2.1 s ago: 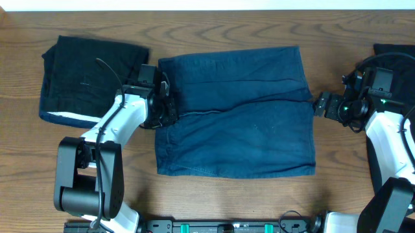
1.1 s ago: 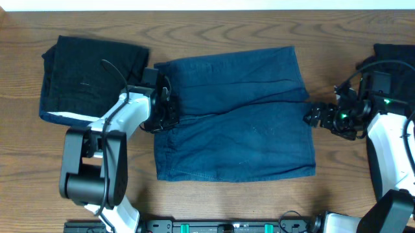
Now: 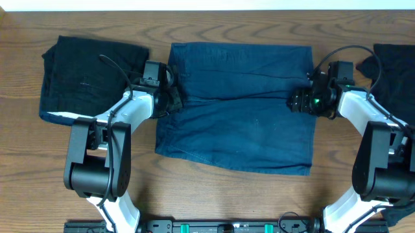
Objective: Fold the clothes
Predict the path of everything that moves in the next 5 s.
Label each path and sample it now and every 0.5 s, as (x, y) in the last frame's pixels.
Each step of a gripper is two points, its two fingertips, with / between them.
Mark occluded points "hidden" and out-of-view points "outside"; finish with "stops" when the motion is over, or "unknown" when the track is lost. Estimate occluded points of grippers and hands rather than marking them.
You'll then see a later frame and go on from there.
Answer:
robot's left gripper: (176, 106)/(177, 105) (177, 106)/(177, 105) (172, 101)/(173, 101) (176, 103)/(177, 103) (174, 107)/(175, 107) (174, 107)/(175, 107) (174, 107)/(175, 107) (174, 107)/(175, 107) (174, 107)/(175, 107) (176, 107)/(177, 107) (162, 94)/(173, 92)
robot's right gripper: (289, 104)/(309, 107) (299, 92)/(319, 97) (282, 77)/(288, 78) (242, 103)/(244, 103) (263, 106)/(265, 106) (306, 104)/(307, 104) (305, 91)/(305, 91) (245, 92)/(245, 92) (249, 104)/(249, 104) (287, 91)/(287, 91) (297, 89)/(308, 93)

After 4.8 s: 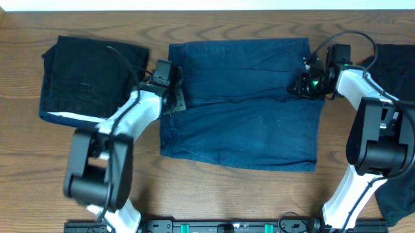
blue shorts: (241, 104) (241, 104) (241, 104) (241, 104) (242, 103) (243, 102) (243, 101) (245, 97) (245, 94) stops
robot's left gripper: (170, 105)/(178, 104) (169, 110)/(171, 110) (176, 144)/(178, 144) (178, 149)/(179, 148) (180, 149)/(181, 148) (185, 92)/(186, 92) (190, 100)/(190, 100) (191, 85)/(191, 85) (189, 81)/(190, 81) (169, 102)/(173, 101) (160, 137)/(170, 135)
robot's right gripper: (290, 89)/(296, 91) (305, 108)/(305, 108) (289, 158)/(289, 158) (295, 154)/(295, 154) (316, 143)/(316, 143) (310, 96)/(310, 96) (301, 85)/(301, 85) (300, 80)/(300, 80) (300, 80)/(304, 80) (323, 103)/(332, 106) (309, 156)/(317, 160)

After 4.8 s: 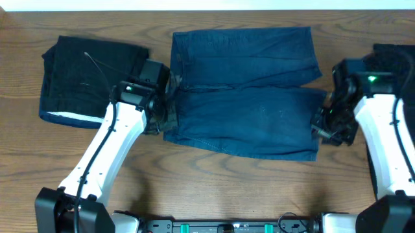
robot's left gripper: (164, 125)/(170, 124) (160, 137)/(173, 136) (161, 141)/(174, 139) (161, 141)/(174, 139) (161, 141)/(174, 139) (161, 141)/(174, 139) (165, 143)/(180, 137) (169, 143)/(182, 135) (174, 144)/(177, 142) (169, 149)/(181, 142) (170, 155)/(171, 155)
robot's right gripper: (314, 137)/(321, 141) (296, 160)/(322, 175) (300, 157)/(319, 169) (298, 151)/(311, 167) (302, 152)/(310, 164) (308, 161)/(308, 161) (308, 161)/(308, 161) (308, 158)/(308, 158) (308, 157)/(308, 157) (308, 157)/(308, 157) (308, 164)/(308, 164)

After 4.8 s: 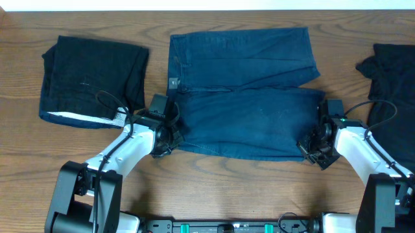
blue shorts: (244, 95) (240, 90) (236, 85) (232, 80) (229, 79) (225, 78) (224, 78) (224, 78) (225, 80) (233, 90) (243, 101)
robot's left gripper: (173, 146)/(174, 145) (169, 162)/(170, 161) (168, 146)/(168, 146) (162, 101)/(162, 101) (158, 79)/(159, 78) (152, 75)/(152, 75) (140, 70)/(165, 60) (158, 80)/(159, 79) (177, 92)/(178, 92) (191, 104)/(191, 104) (198, 110)/(199, 110)
robot's right gripper: (307, 157)/(307, 157) (313, 158)/(313, 158) (322, 121)/(322, 121) (322, 71)/(322, 71) (304, 55)/(304, 55) (283, 56)/(283, 56) (273, 45)/(299, 50) (284, 64)/(284, 64) (271, 86)/(271, 86) (286, 103)/(286, 103) (307, 113)/(308, 113)

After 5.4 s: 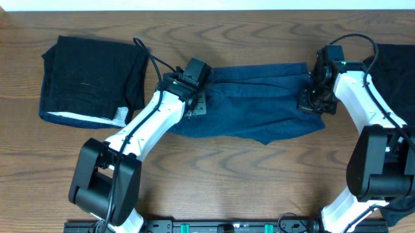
blue shorts: (243, 102) (243, 102) (243, 102) (243, 102) (237, 100) (236, 99) (236, 99) (236, 99) (236, 99) stops
robot's left gripper: (189, 106)/(190, 106) (177, 99)/(178, 99) (180, 97)/(181, 97) (181, 84)/(181, 84) (168, 82)/(169, 82) (182, 64)/(182, 64) (201, 81)/(202, 81) (207, 85)/(207, 84) (209, 83)/(209, 83) (207, 83)/(207, 83) (198, 76)/(198, 76)
robot's right gripper: (305, 110)/(305, 110) (297, 101)/(297, 101) (293, 96)/(293, 96) (291, 72)/(292, 73) (284, 69)/(295, 69) (279, 56)/(279, 56) (243, 84)/(243, 84) (241, 84)/(241, 84) (242, 81)/(242, 81) (241, 85)/(241, 85) (244, 76)/(247, 75)

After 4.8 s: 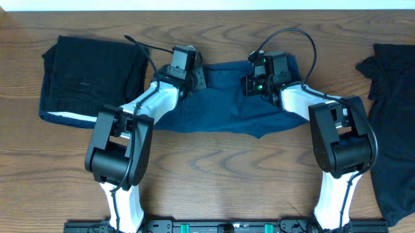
robot's left gripper: (198, 76)/(199, 76) (198, 73)/(198, 73) (197, 61)/(198, 61) (225, 103)/(225, 103) (225, 111)/(225, 111) (228, 93)/(228, 93) (227, 89)/(227, 89) (222, 84)/(223, 84) (224, 68)/(225, 68) (221, 66)/(222, 66) (205, 60)/(206, 60)
robot's right gripper: (243, 80)/(243, 80) (243, 67)/(255, 65) (248, 57)/(258, 56) (257, 64)/(257, 64) (258, 69)/(258, 69) (259, 70)/(259, 70) (259, 73)/(259, 73) (259, 75)/(259, 75) (259, 75)/(259, 75) (260, 79)/(260, 79) (281, 75)/(281, 75)

